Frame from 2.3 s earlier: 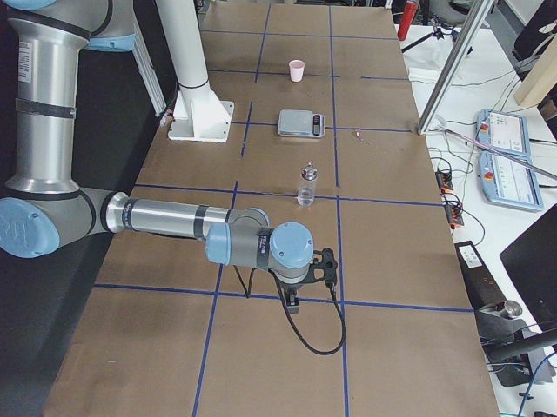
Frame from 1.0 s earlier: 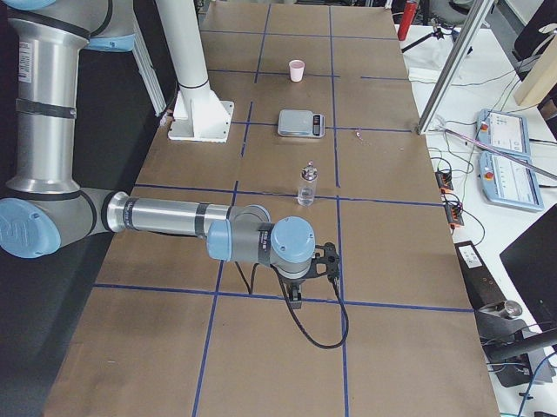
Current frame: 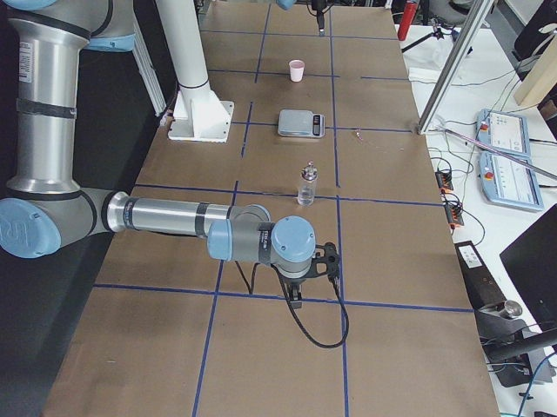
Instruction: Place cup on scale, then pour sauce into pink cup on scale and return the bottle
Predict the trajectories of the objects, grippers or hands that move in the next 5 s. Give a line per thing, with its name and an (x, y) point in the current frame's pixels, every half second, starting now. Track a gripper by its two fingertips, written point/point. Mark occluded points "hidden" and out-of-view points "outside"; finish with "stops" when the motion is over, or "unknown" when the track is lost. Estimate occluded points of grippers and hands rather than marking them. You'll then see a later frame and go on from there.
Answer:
pink cup: (297, 70) (297, 70) (297, 70) (297, 70) (297, 70) (297, 70) (300, 70) (306, 68) (308, 76) (308, 88) (307, 100)
robot's left gripper: (318, 36)/(320, 42) (301, 55)/(306, 60) (296, 60)/(299, 66) (294, 59)/(297, 65) (294, 61)/(296, 66) (295, 65)/(296, 67) (297, 62)/(297, 62) (303, 61)/(303, 61) (307, 73)/(307, 73) (305, 90)/(305, 90) (302, 99)/(303, 99)
robot's right gripper: (292, 266)/(295, 298) (296, 267)/(300, 299) (299, 265)/(305, 297) (300, 264)/(306, 295) (303, 261)/(310, 292) (316, 243)/(323, 273) (319, 216)/(323, 244) (316, 183)/(316, 207) (312, 161)/(310, 184) (293, 141)/(291, 163) (286, 135)/(284, 157)

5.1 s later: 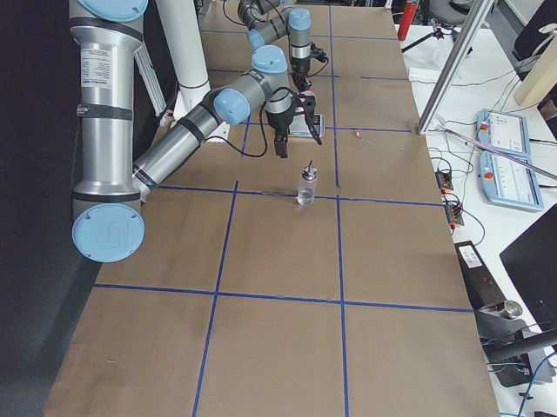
pink cup: (307, 102) (301, 105) (299, 109) stops
robot's left gripper: (302, 99)/(302, 99) (297, 102)/(297, 102) (295, 103)/(296, 103) (293, 100)/(298, 105) (289, 91)/(298, 100) (294, 78)/(302, 87) (302, 69)/(310, 78) (311, 58)/(318, 66) (315, 44)/(319, 54) (319, 36)/(321, 47) (324, 26)/(324, 39)
robot's right gripper: (286, 135)/(284, 156) (283, 136)/(280, 157) (280, 143)/(277, 164) (279, 144)/(276, 164) (280, 146)/(277, 166) (277, 151)/(275, 170) (280, 160)/(279, 178) (286, 172)/(286, 189) (290, 178)/(291, 194) (302, 178)/(303, 193) (311, 179)/(311, 194)

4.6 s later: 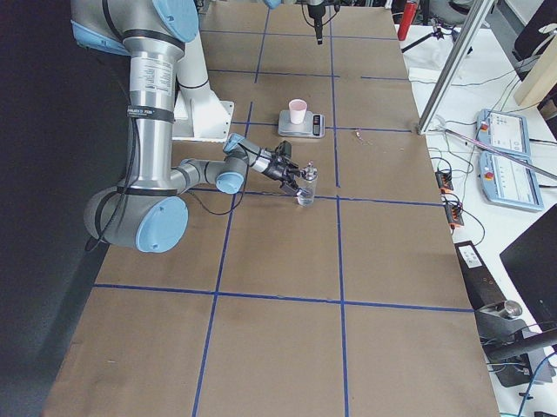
clear glass sauce bottle with metal spout: (307, 185) (311, 178) (315, 172) (319, 165) (321, 148) (322, 131) (315, 122) (307, 115) (306, 113) (305, 112) (308, 110)
robot's left gripper: (320, 33)/(321, 45) (324, 25)/(324, 37) (326, 24)/(325, 36) (331, 14)/(331, 26) outside/(328, 9) outside outside/(322, 0) outside/(320, 3) stops
robot's right gripper: (306, 179)/(306, 194) (313, 179)/(313, 194) (318, 179)/(320, 190) (323, 161)/(329, 170) (325, 134)/(332, 141) (324, 131)/(334, 134) (321, 131)/(331, 129) (311, 121)/(319, 113) (307, 122)/(313, 112) (309, 118)/(315, 106) (314, 119)/(319, 106)

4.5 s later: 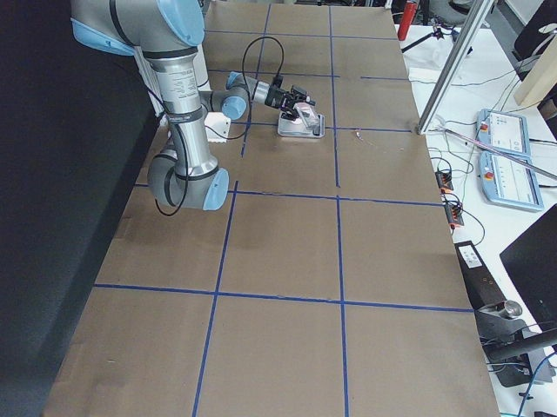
robot's right gripper: (309, 118)/(315, 106) (314, 119)/(320, 106) (319, 116)/(323, 101) (320, 113)/(324, 97) (320, 114)/(324, 98) (319, 117)/(323, 102) (318, 119)/(322, 105) (316, 116)/(321, 104) (313, 111)/(318, 103) (314, 117)/(319, 115) (317, 131)/(322, 135)

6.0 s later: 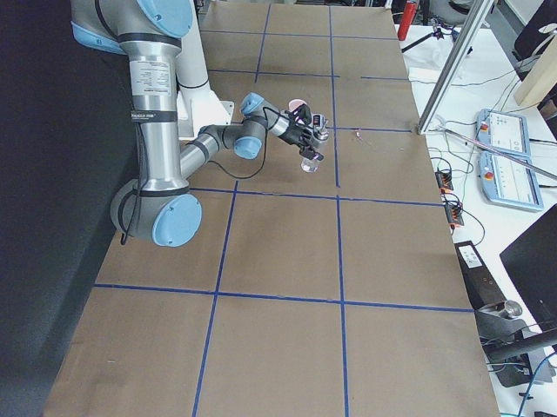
clear glass sauce bottle with metal spout: (314, 149) (315, 159) (317, 170) (318, 181) (317, 180) stops
robot's right gripper: (320, 148)/(322, 158) (323, 165)/(325, 177) (324, 174)/(325, 186) (323, 178)/(325, 190) (322, 176)/(324, 188) (321, 174)/(323, 186) (320, 173)/(322, 187) (317, 172)/(320, 189) (311, 172)/(314, 190) (299, 173)/(302, 191) (275, 169)/(278, 188)

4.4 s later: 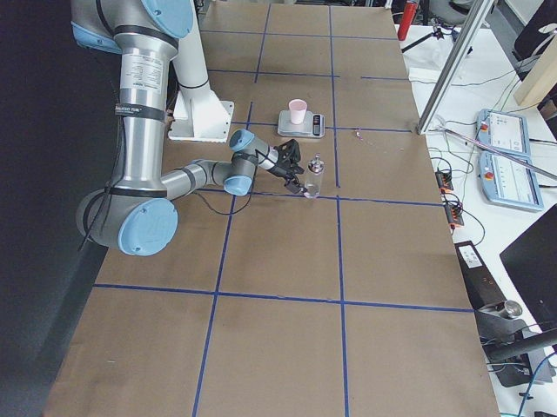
robot's right gripper: (304, 173)/(307, 191) (281, 171)/(284, 189) (269, 159)/(269, 179) (274, 155)/(271, 176) (282, 165)/(283, 188) (295, 214)/(301, 242) (289, 261)/(295, 291) (287, 278)/(292, 310) (308, 278)/(309, 310) (311, 269)/(313, 301) (313, 267)/(314, 299)

